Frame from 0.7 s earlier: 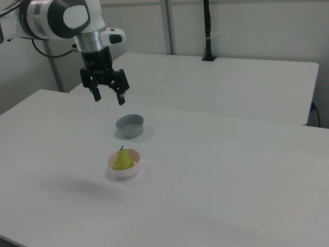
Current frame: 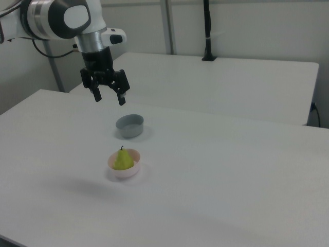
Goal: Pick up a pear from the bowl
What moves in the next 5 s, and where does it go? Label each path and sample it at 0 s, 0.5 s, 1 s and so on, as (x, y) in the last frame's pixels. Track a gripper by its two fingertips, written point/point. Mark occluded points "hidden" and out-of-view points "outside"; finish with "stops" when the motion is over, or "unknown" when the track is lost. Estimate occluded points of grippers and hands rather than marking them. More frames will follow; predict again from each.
green pear: (123, 161) (123, 161) (123, 161) (123, 161) (123, 161) (123, 161) (123, 158) (125, 155) (136, 147) (148, 140) (159, 139)
gripper: (122, 104)/(100, 101) (124, 111)/(100, 110) (128, 134)/(104, 133) (135, 152)/(111, 153) (134, 156)/(111, 157) (131, 161)/(112, 161) (131, 162)/(113, 162) (132, 154)/(115, 154) (124, 127)/(107, 126) (139, 130)/(123, 127) (175, 142)/(157, 139)

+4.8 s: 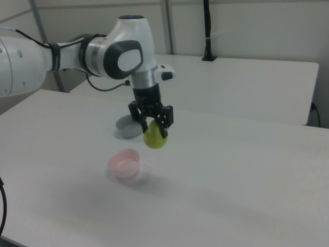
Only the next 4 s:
green pear: (155, 135) (166, 146) (176, 158) (185, 168) stops
gripper: (165, 136)/(148, 133) (186, 155)/(169, 152) (193, 167)/(176, 163) (194, 168)/(176, 164) (197, 155)/(175, 151) (166, 125)/(144, 122) (125, 104)/(103, 102) (114, 101)/(92, 99) (117, 101)/(95, 98)

